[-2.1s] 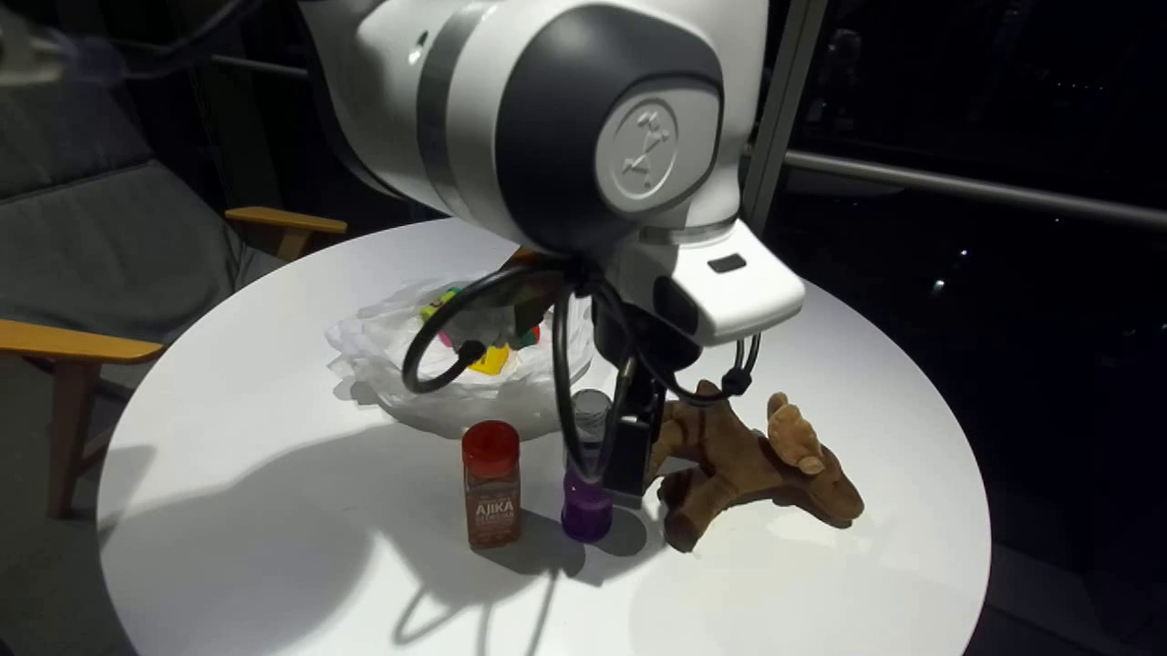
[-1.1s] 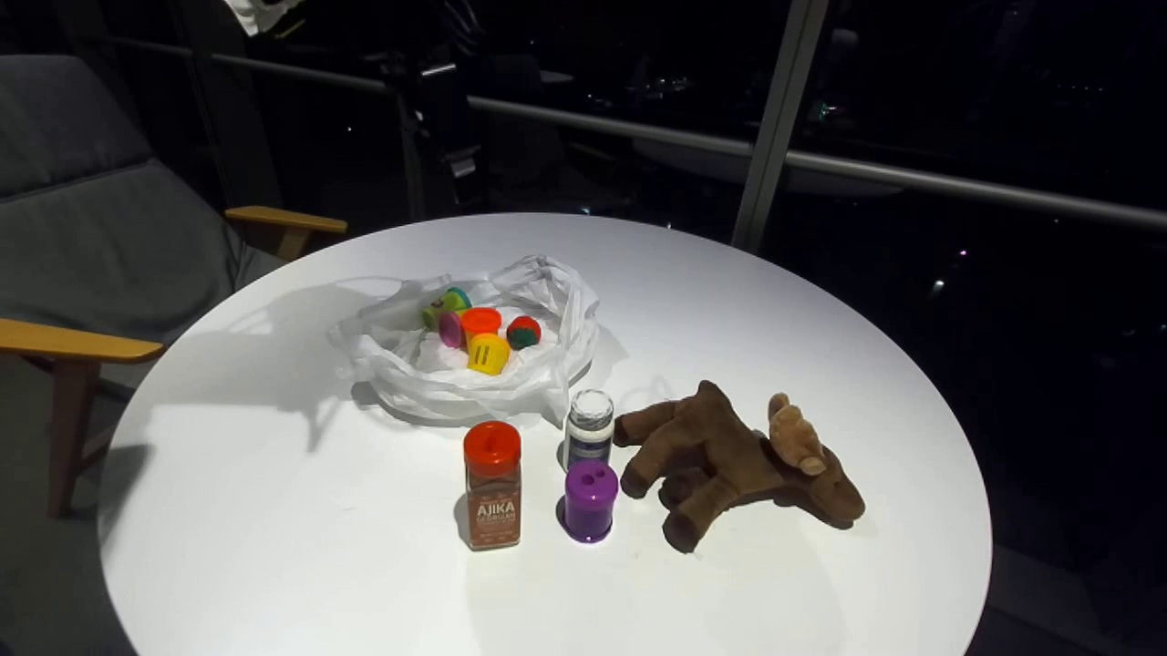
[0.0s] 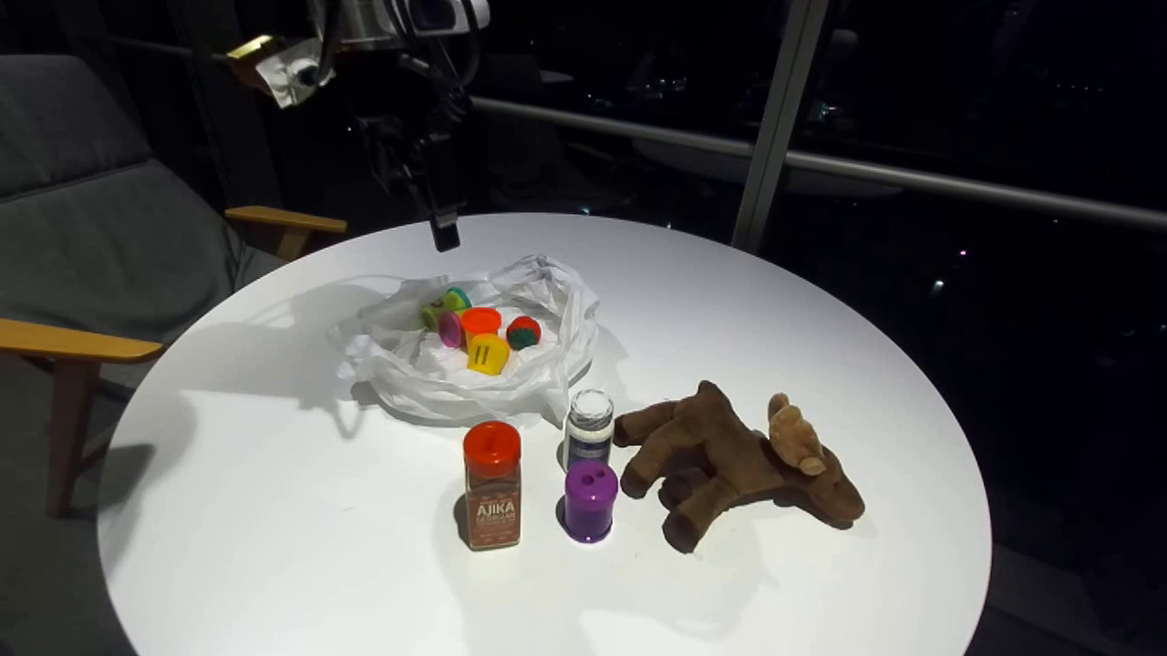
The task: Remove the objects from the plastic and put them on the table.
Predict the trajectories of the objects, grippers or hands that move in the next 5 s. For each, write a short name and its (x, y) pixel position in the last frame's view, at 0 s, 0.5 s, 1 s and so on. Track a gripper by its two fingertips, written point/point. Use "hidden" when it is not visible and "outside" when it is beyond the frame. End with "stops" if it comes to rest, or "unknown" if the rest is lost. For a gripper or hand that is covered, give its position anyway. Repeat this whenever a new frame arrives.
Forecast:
yellow tub with orange lid: (487, 354) (487, 354) (487, 354) (490, 355) (494, 357) (504, 353) (488, 342) (444, 343) (386, 425) (404, 459) (448, 454)
gripper: (451, 247)/(411, 224) (471, 321)/(424, 296) (490, 346)/(440, 326) (516, 366)/(465, 352) (518, 369)/(488, 363) (529, 358)/(500, 353) (516, 339)/(489, 330) (474, 344)/(452, 326) (401, 435)/(386, 411) (433, 464)/(420, 441) (479, 426)/(459, 393)

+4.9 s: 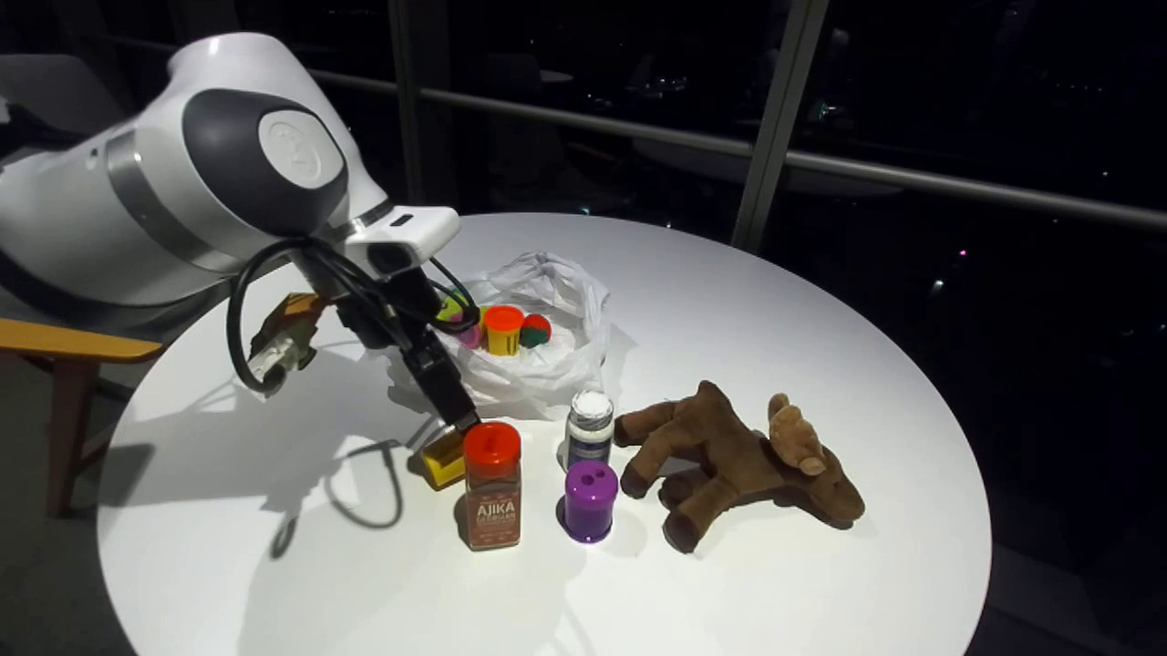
gripper: (477, 437)/(458, 406) (478, 330)/(454, 299) (473, 279)/(437, 255) (483, 301)/(447, 273) (518, 325)/(487, 294) (527, 339)/(499, 311) (533, 336)/(524, 325) (533, 311)/(533, 311) (531, 328)/(522, 309) (539, 327)/(524, 296) (553, 333)/(538, 301)

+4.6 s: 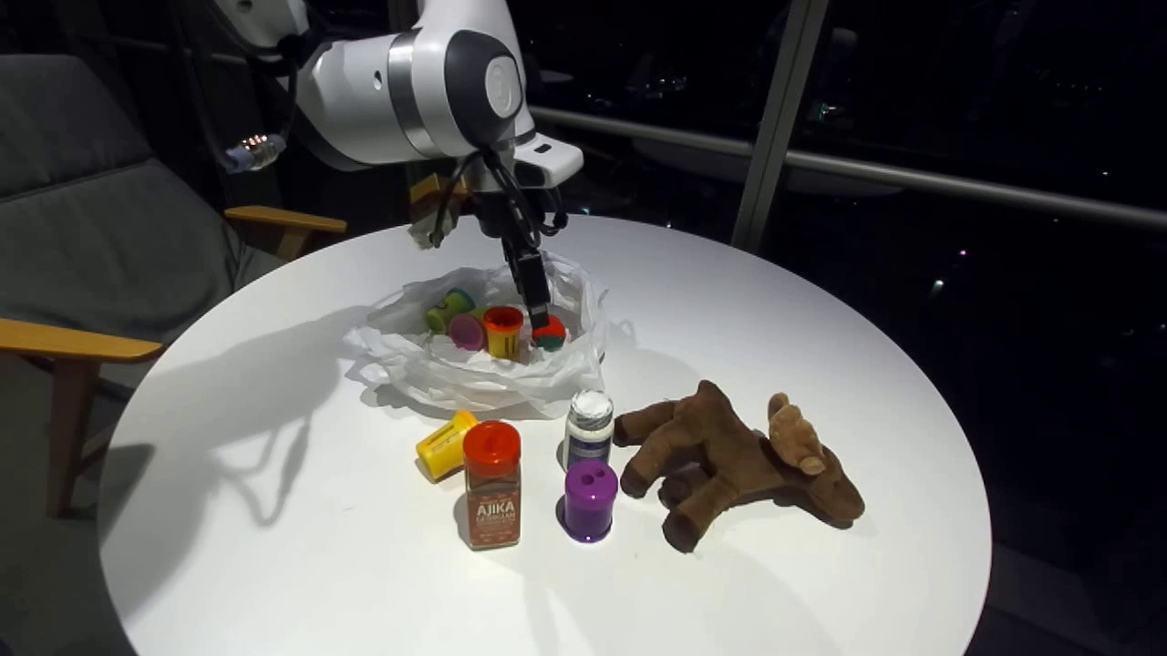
red toy strawberry: (549, 333) (549, 333) (549, 333) (540, 330) (494, 315) (436, 316) (327, 386) (263, 436) (294, 448) (324, 461) (322, 479)
gripper: (541, 325)/(526, 294) (556, 337)/(541, 305) (556, 348)/(545, 323) (553, 342)/(545, 324) (541, 305)/(534, 287) (431, 327)/(426, 307) (256, 423)/(257, 396) (278, 451)/(275, 419) (344, 448)/(336, 402) (387, 315)/(374, 271) (452, 284)/(441, 244)

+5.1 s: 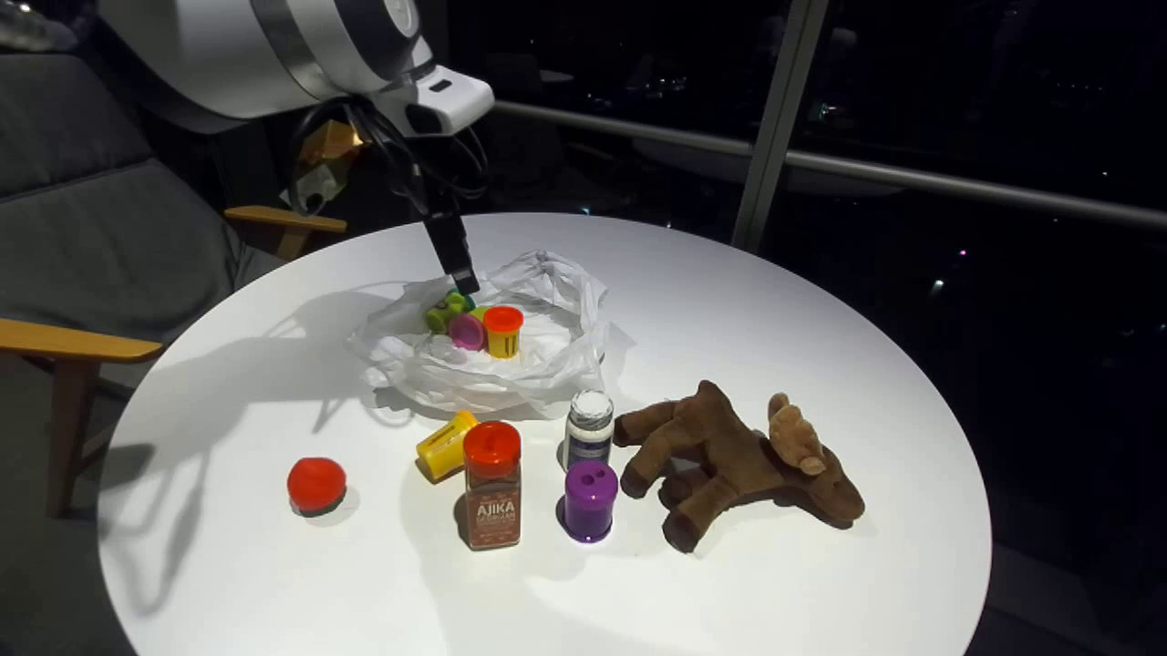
gripper: (471, 290)/(460, 252) (521, 314)/(510, 281) (531, 340)/(521, 307) (525, 343)/(516, 310) (523, 342)/(516, 314) (516, 340)/(514, 330) (506, 309)/(506, 309) (468, 296)/(467, 284) (477, 314)/(472, 284) (495, 325)/(490, 292) (491, 344)/(486, 310)

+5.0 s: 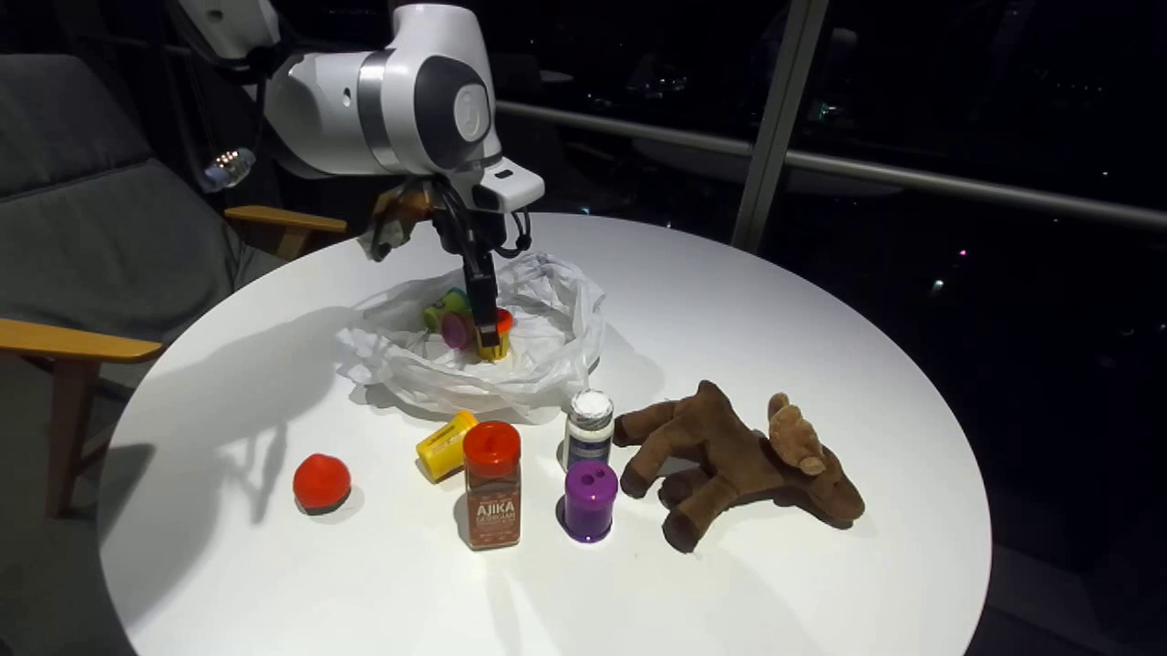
yellow tub with red lid: (492, 333) (496, 332) (481, 304) (371, 288) (327, 337) (309, 377) (307, 388) stops
gripper: (491, 344)/(486, 310) (494, 336)/(491, 316) (480, 310)/(476, 290) (356, 291)/(353, 268) (285, 334)/(284, 308) (299, 405)/(299, 375) (317, 382)/(313, 333) (389, 293)/(368, 252) (448, 314)/(414, 292) (508, 322)/(466, 312) (524, 327)/(479, 320)

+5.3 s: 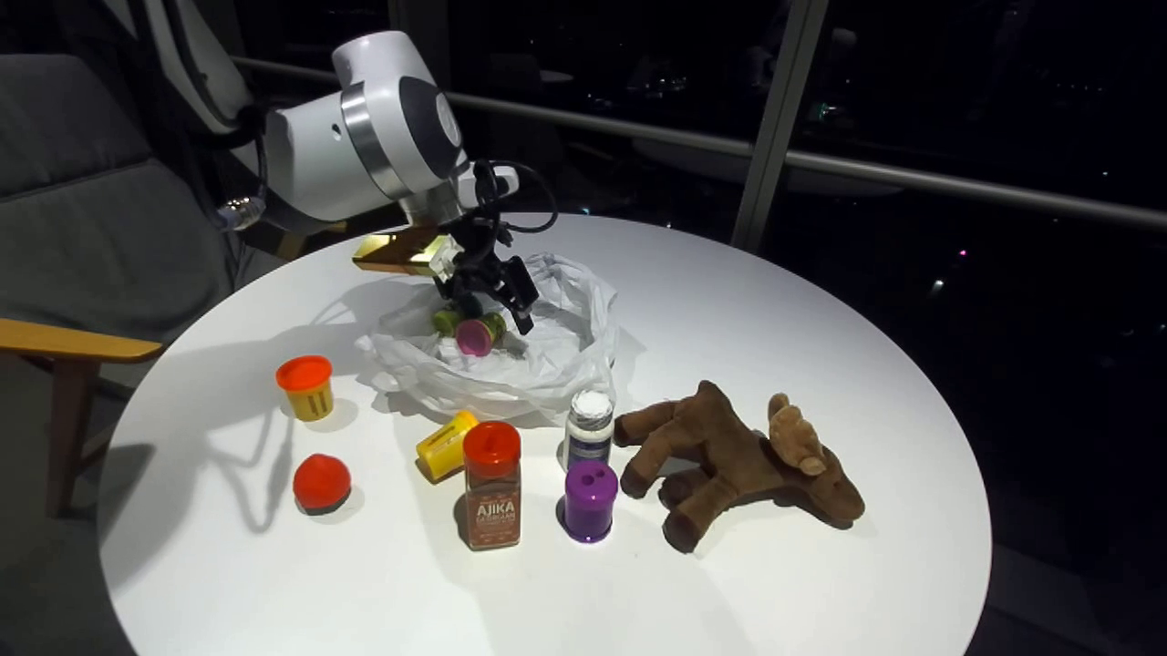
green tub with pink lid: (480, 333) (480, 340) (487, 333) (406, 287) (318, 322) (311, 346) stops
gripper: (525, 329)/(478, 323) (505, 342)/(482, 339) (515, 331)/(493, 328) (472, 275)/(453, 272) (322, 321)/(308, 316) (349, 353)/(337, 341) (406, 287)/(389, 265) (494, 278)/(477, 255) (525, 318)/(506, 295) (502, 323)/(477, 304) (485, 319)/(453, 302)

